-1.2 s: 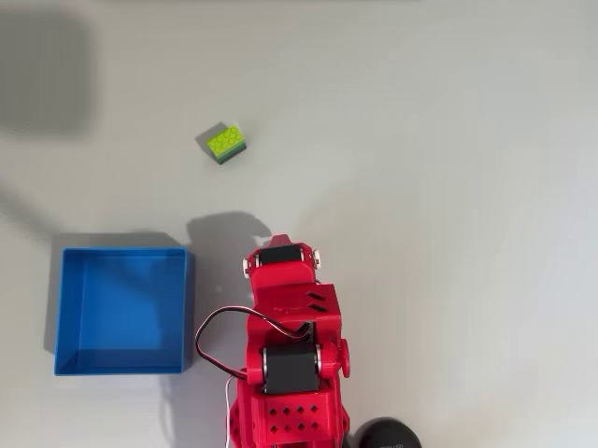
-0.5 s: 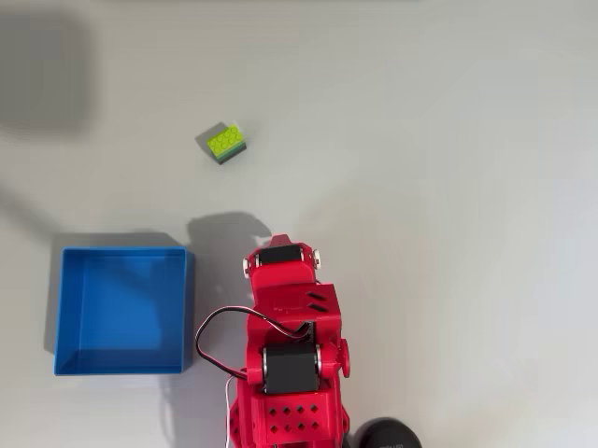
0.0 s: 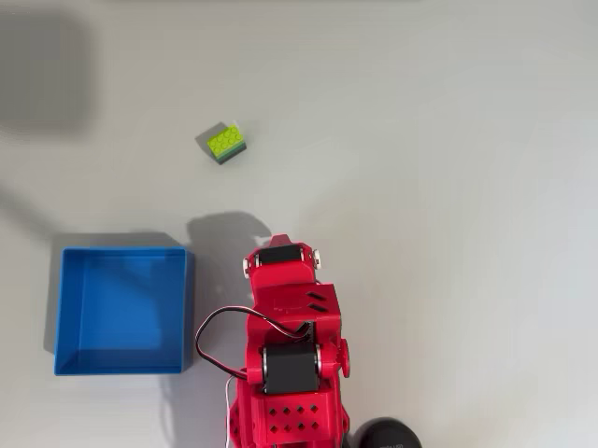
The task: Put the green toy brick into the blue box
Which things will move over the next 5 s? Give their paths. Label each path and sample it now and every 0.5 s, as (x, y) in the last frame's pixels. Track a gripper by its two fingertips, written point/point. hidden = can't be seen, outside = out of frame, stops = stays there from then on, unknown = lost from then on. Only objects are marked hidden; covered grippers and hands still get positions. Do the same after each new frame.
red robot gripper: (279, 236)/(281, 245) (278, 228)/(280, 237) (273, 210)/(276, 220) (261, 175)/(267, 192) (239, 139)/(248, 169) (223, 125)/(234, 161) (224, 127)/(236, 162) (220, 132)/(230, 156) (187, 147)/(199, 171) (141, 214)/(158, 236) (118, 284)/(141, 302)

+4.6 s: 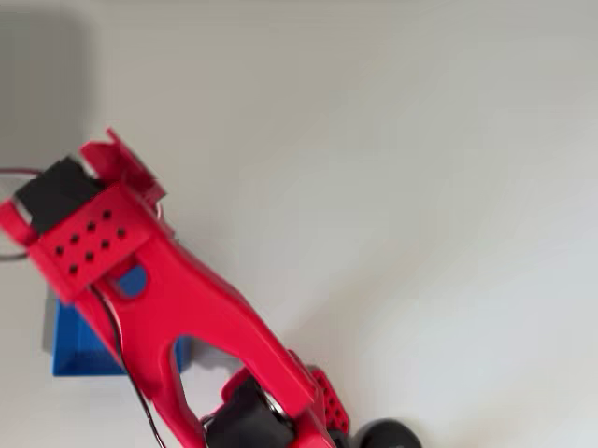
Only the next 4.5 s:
green toy brick: hidden hidden (138, 319) hidden hidden hidden (117, 301) stops
red robot gripper: (132, 230)/(149, 251) (114, 298)/(138, 315) (119, 308)/(144, 324) (119, 308)/(153, 329) (137, 263)/(166, 292) (194, 220)/(212, 247) (260, 180)/(266, 204) (265, 226)/(268, 237) (269, 247)/(272, 256) (271, 251)/(274, 259)

